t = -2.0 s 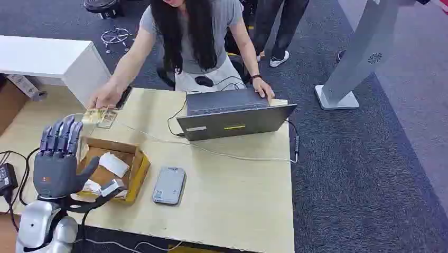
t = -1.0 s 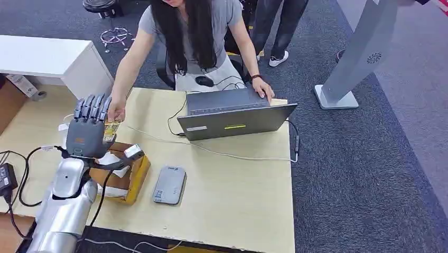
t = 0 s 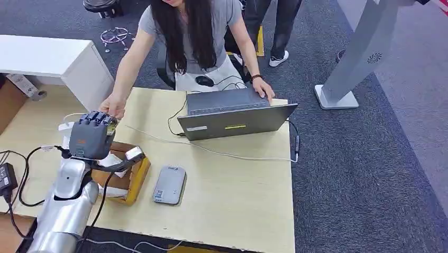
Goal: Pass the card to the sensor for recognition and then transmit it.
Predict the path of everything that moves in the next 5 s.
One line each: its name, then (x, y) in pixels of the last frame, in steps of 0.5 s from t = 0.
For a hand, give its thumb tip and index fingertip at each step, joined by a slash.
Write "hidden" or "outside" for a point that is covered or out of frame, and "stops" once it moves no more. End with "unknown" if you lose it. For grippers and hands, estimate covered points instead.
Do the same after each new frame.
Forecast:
black wired mouse: (204, 81) (204, 81) (204, 81) (204, 81) (204, 81) (198, 67) (191, 50) (165, 50) (135, 54) (134, 98) (139, 106)
robot hand: (113, 130)/(113, 120) (113, 128)/(113, 120) (133, 132)/(135, 126) (171, 139)/(173, 132) (182, 142)/(184, 135) (186, 153)/(188, 146) (190, 166)/(192, 159) (187, 171)/(189, 164) (183, 175)/(184, 168) (177, 177)/(178, 171) (173, 178)/(175, 171)
human hand on the left: (111, 116)/(106, 116) (150, 111)/(147, 115) (178, 127)/(175, 133) (183, 130)/(179, 136) (180, 114)/(176, 124) (183, 83)/(183, 93) (188, 49)/(192, 58) (167, 45)/(166, 55) (140, 47)/(131, 60) (142, 97)/(128, 102) (148, 103)/(139, 108)
human hand on the right: (263, 96)/(270, 102) (263, 96)/(270, 102) (264, 96)/(270, 101) (264, 96)/(271, 102) (265, 95)/(271, 102) (258, 90)/(264, 96) (250, 84)/(255, 89) (246, 84)/(251, 88) stops

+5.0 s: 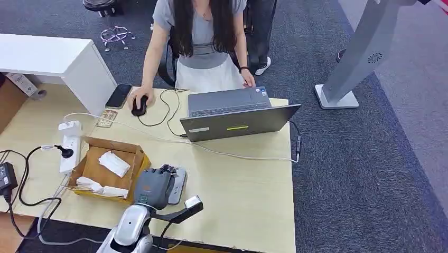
yellow printed card: hidden hidden hidden hidden hidden (143, 102) (132, 79) (133, 79) (141, 87) (164, 105) (167, 110)
robot hand: (173, 178)/(175, 171) (172, 180)/(173, 173) (173, 179)/(174, 173) (174, 179)/(174, 173) (160, 146)/(161, 139) (146, 113)/(148, 105) (132, 84)/(132, 75) (133, 85)/(131, 72) (140, 97)/(135, 64) (148, 111)/(142, 69) (154, 132)/(151, 91)
human hand on the left: (148, 103)/(139, 108) (149, 105)/(141, 109) (151, 104)/(143, 109) (153, 104)/(144, 109) (153, 97)/(148, 109) (153, 90)/(151, 110) (136, 76)/(136, 84) (134, 76)/(135, 84) (139, 84)/(138, 91) (161, 96)/(154, 100) (152, 98)/(143, 103)
human hand on the right: (245, 85)/(251, 88) (258, 88)/(266, 93) (260, 86)/(266, 92) (262, 83)/(267, 90) (245, 77)/(249, 84) (228, 72)/(232, 78) (223, 76)/(226, 83) (224, 79)/(227, 85) (224, 79)/(227, 86) (229, 75)/(234, 81) (251, 58)/(261, 62)

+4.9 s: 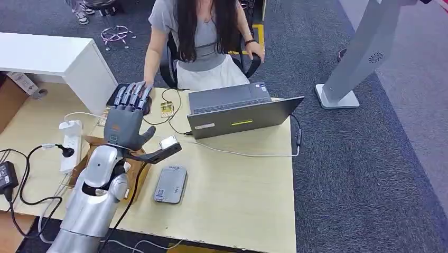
robot hand: (153, 128)/(150, 87) (156, 147)/(153, 107) (154, 190)/(157, 155) (139, 222)/(145, 185) (127, 234)/(130, 195) (115, 233)/(120, 194) (114, 225)/(117, 186) (113, 218)/(114, 179) (112, 211)/(112, 172) (113, 206)/(112, 167) (112, 203)/(110, 165)
human hand on the right: (251, 58)/(261, 62) (251, 59)/(260, 64) (253, 57)/(261, 62) (252, 55)/(260, 60) (242, 57)/(250, 61) (215, 72)/(220, 79) (210, 71)/(215, 79) (204, 70)/(209, 80) (201, 72)/(206, 82) (207, 83)/(211, 91) (211, 91)/(215, 97)

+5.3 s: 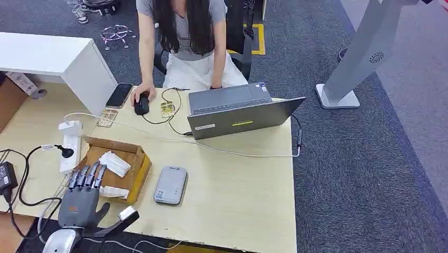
yellow printed card: (77, 189) (77, 189) (77, 189) (78, 189) (92, 190) (109, 191) (109, 179) (108, 149) (108, 118) (117, 100) (131, 91)
robot hand: (108, 204)/(105, 166) (109, 205)/(107, 166) (110, 205)/(109, 167) (110, 203)/(110, 172) (108, 198)/(109, 183) (108, 195)/(108, 187) (108, 183)/(108, 175) (106, 152)/(107, 144) (104, 121)/(105, 114) (100, 102)/(97, 85) (95, 89)/(86, 57)
human hand on the left: (150, 99)/(137, 102) (159, 61)/(149, 63) (168, 24)/(161, 24) (173, 1)/(168, 0) outside outside (146, 95)/(129, 100) (142, 95)/(128, 102) (139, 96)/(128, 105) (138, 92)/(129, 99) (139, 85)/(131, 89)
human hand on the right: (212, 93)/(216, 99) (220, 92)/(224, 97) (227, 90)/(232, 96) (232, 89)/(237, 95) stops

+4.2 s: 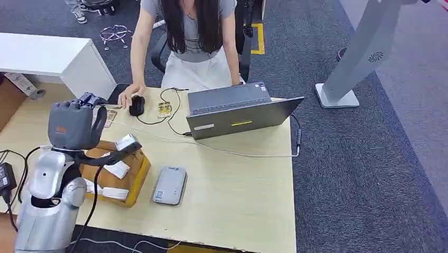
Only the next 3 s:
yellow printed card: (108, 106) (122, 97) (137, 87) (160, 101) (161, 105) stops
robot hand: (103, 109)/(104, 101) (98, 97)/(93, 73) (93, 84)/(82, 45) (106, 102)/(92, 59) (108, 156)/(79, 130) outside outside
human hand on the left: (138, 96)/(128, 106) (139, 89)/(130, 95) (140, 82)/(132, 85) (155, 90)/(150, 94) (148, 99)/(138, 103) (146, 103)/(133, 107) (146, 103)/(133, 107)
human hand on the right: (233, 89)/(238, 95) (234, 89)/(238, 95) (234, 89)/(239, 96) (233, 89)/(237, 96) (222, 87)/(224, 94) (223, 86)/(225, 93) (229, 86)/(232, 93)

